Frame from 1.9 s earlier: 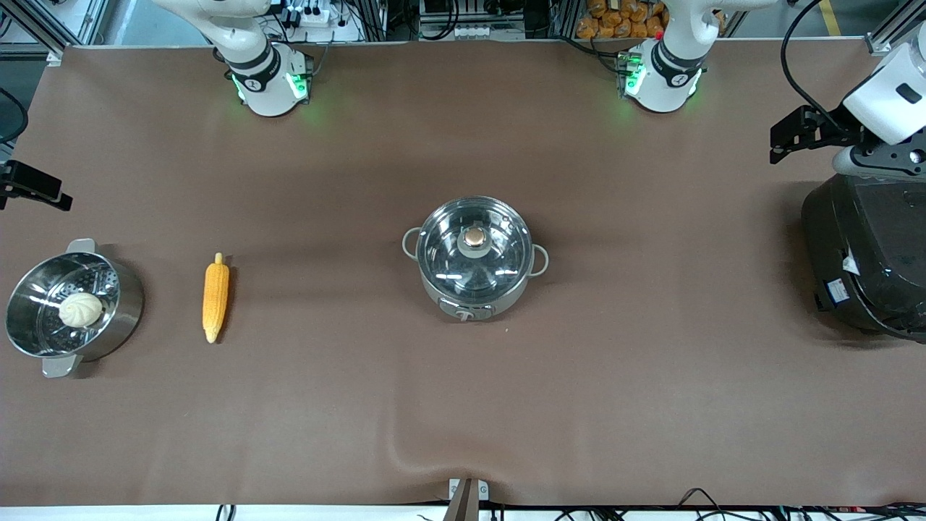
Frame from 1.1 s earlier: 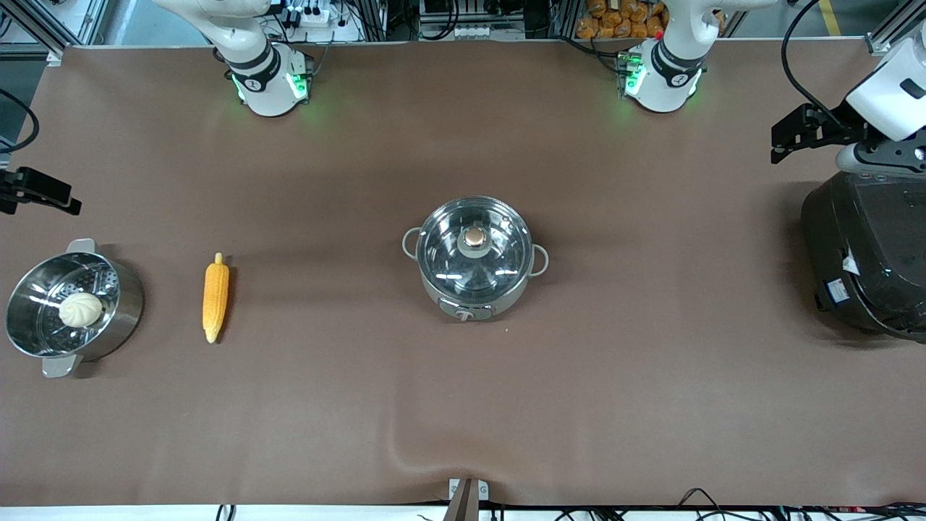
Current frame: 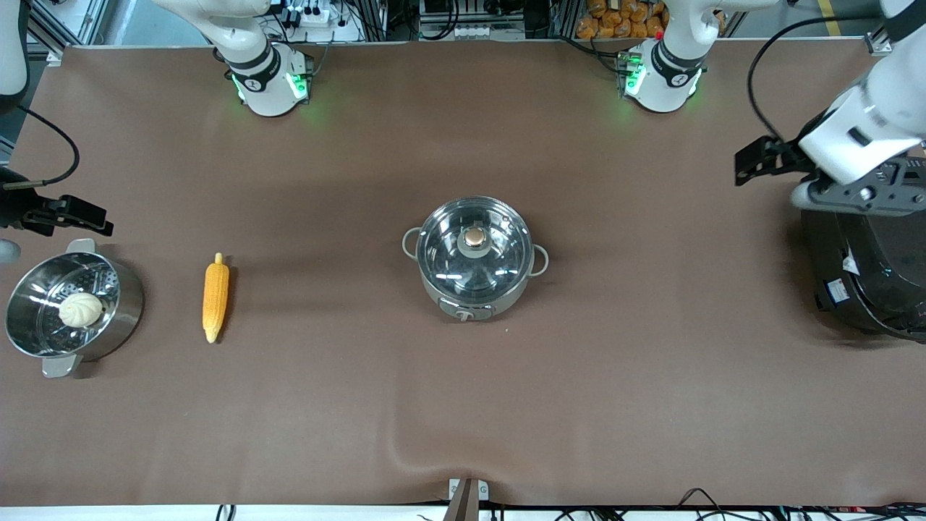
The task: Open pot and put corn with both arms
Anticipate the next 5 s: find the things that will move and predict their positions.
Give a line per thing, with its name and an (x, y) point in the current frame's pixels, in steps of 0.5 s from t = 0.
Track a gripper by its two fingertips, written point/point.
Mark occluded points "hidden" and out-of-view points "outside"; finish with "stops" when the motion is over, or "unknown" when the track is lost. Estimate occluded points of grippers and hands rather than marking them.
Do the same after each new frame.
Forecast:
yellow corn cob: (216, 298) (216, 298) (216, 298) (216, 298) (216, 298) (212, 302) (194, 294) (221, 293) (249, 293) (280, 289) (393, 264)
glass pot lid with knob: (475, 246) (475, 246) (475, 246) (475, 246) (475, 246) (475, 246) (475, 246) (477, 247) (480, 247) (516, 259) (629, 300)
robot's left gripper: (739, 181)/(800, 186) (683, 215)/(740, 218) (578, 248)/(631, 245) (501, 248)/(549, 246) (465, 236)/(511, 238) (448, 235)/(490, 240) (450, 239)/(492, 245) (450, 237)/(484, 240) (460, 240)/(482, 241) (496, 243)/(521, 241) (636, 302)/(661, 291)
robot's right gripper: (54, 230)/(108, 230) (92, 259)/(141, 259) (151, 282)/(192, 282) (185, 292)/(222, 290) (201, 293)/(227, 291) (206, 296)/(220, 294) (180, 287)/(196, 284) (197, 291)/(213, 287) (235, 290)/(252, 286) (267, 283)/(284, 280) (391, 255)/(407, 254)

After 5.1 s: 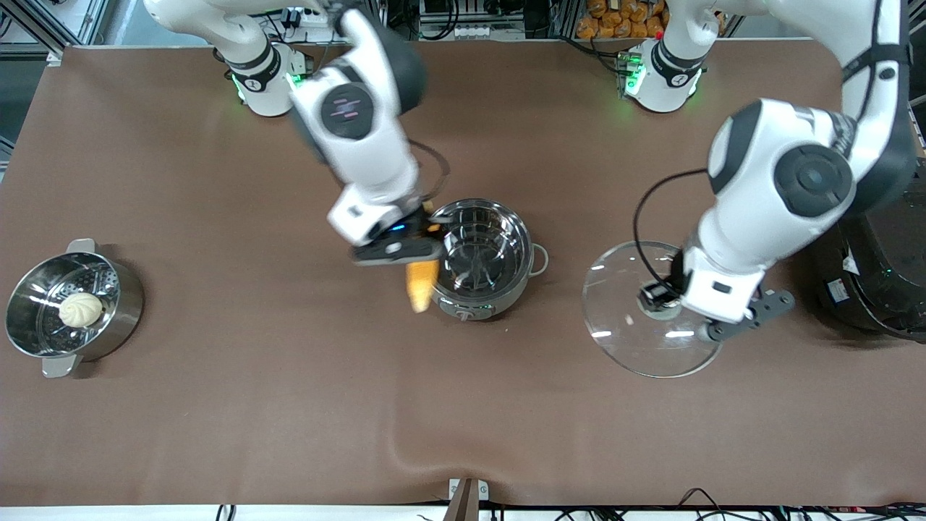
yellow corn cob: (421, 258) (479, 248) (472, 251) (464, 255) stops
robot's left gripper: (651, 307)/(675, 296) (644, 314)/(667, 307) (644, 320)/(665, 315) (655, 319)/(676, 314) (648, 314)/(668, 309) (653, 315)/(693, 306) (726, 247)/(778, 240) (762, 174)/(823, 176) (809, 161)/(875, 165) (818, 160)/(884, 164) (818, 161)/(884, 165)
robot's right gripper: (421, 249)/(436, 248) (473, 241)/(486, 241) (455, 248)/(477, 248) (393, 256)/(437, 258) (242, 278)/(290, 284) (128, 254)/(185, 252) (61, 221)/(121, 221) (9, 179)/(70, 180) stops

